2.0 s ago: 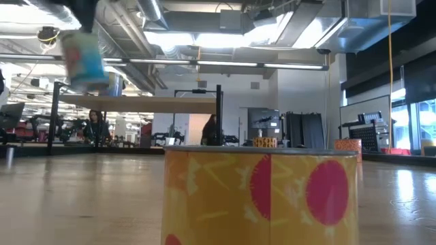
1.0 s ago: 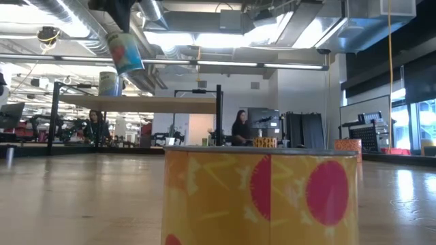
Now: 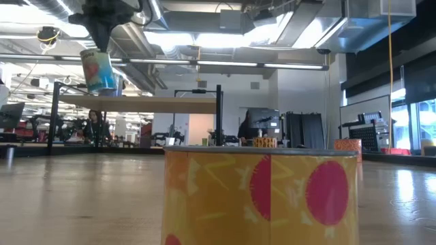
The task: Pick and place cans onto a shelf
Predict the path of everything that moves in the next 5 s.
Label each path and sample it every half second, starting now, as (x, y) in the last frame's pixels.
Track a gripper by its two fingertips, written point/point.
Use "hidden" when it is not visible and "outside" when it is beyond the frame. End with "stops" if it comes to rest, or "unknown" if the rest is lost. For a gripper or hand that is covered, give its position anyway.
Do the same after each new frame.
blue and green tomato can: (98, 71) (95, 72) (92, 74) (89, 75) (85, 76) stops
robot's left gripper: (105, 52)/(105, 52) (102, 54)/(102, 54) (100, 55)/(100, 55) (96, 62)/(96, 62) (96, 61)/(98, 61) (96, 61)/(98, 61) (95, 60)/(97, 60) (105, 42)/(108, 41) (116, 27)/(116, 27) (100, 50)/(100, 50) (93, 60)/(93, 60)

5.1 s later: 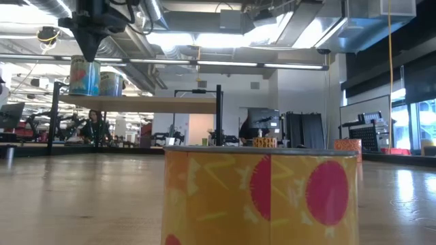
robot's left gripper: (91, 62)/(91, 62) (87, 65)/(87, 65) (106, 43)/(106, 43) outside outside outside outside outside outside outside outside

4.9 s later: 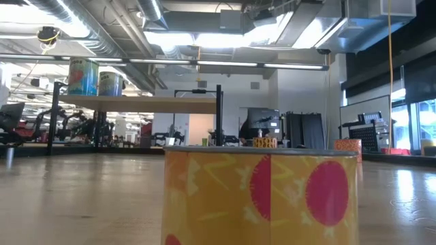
blue and green tomato can: hidden hidden hidden hidden hidden hidden hidden hidden (110, 119) (121, 129) (121, 131)
robot's left gripper: outside outside outside outside outside outside outside (21, 34)/(21, 34) (85, 82)/(85, 82) (102, 97)/(102, 97) (107, 99)/(103, 99)

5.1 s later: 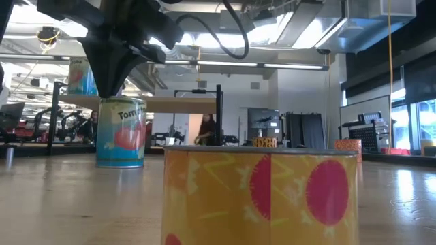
blue and green tomato can: (121, 132) (121, 132) (121, 132) (121, 132) (121, 132) (121, 132) (121, 132) (122, 132) (125, 133) (131, 132) (140, 124)
robot's left gripper: (107, 99)/(103, 99) (126, 60)/(123, 58) outside outside outside outside outside stops
robot's right gripper: outside outside outside outside outside (150, 50)/(149, 53) (138, 73)/(135, 75) (132, 99)/(130, 99) (136, 105)/(134, 105) (136, 114)/(136, 114) (136, 104)/(136, 104)

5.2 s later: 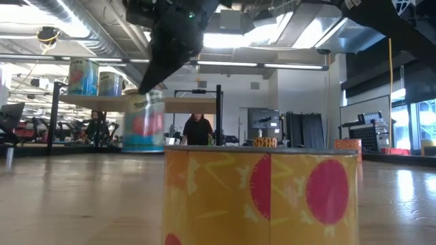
blue and green tomato can: (144, 121) (162, 85) (181, 58) (195, 68) (200, 74) (204, 80) stops
robot's right gripper: (144, 93)/(144, 93) (157, 45)/(157, 45) (178, 33)/(178, 33) (191, 43)/(191, 43) (195, 52)/(195, 52) (197, 61)/(198, 61) (196, 60)/(197, 60) (196, 60)/(196, 60) (194, 59)/(196, 60) (195, 14)/(196, 16) outside

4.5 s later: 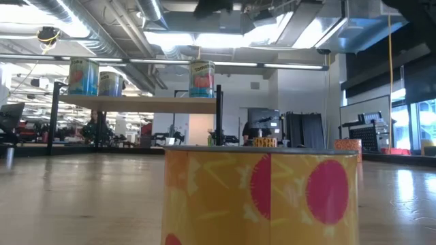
blue and green tomato can: (202, 80) (202, 80) (202, 80) (202, 80) (202, 80) (202, 80) (202, 80) (199, 80) (194, 81) (192, 82) (189, 82)
robot's left gripper: outside outside outside (216, 23)/(216, 23) (226, 47)/(226, 47) (220, 58)/(220, 58) (220, 65)/(220, 65) (215, 72)/(215, 72) (202, 76)/(202, 76) (201, 74)/(201, 74) (210, 69)/(210, 69)
robot's right gripper: (195, 14)/(196, 16) outside outside outside outside outside stops

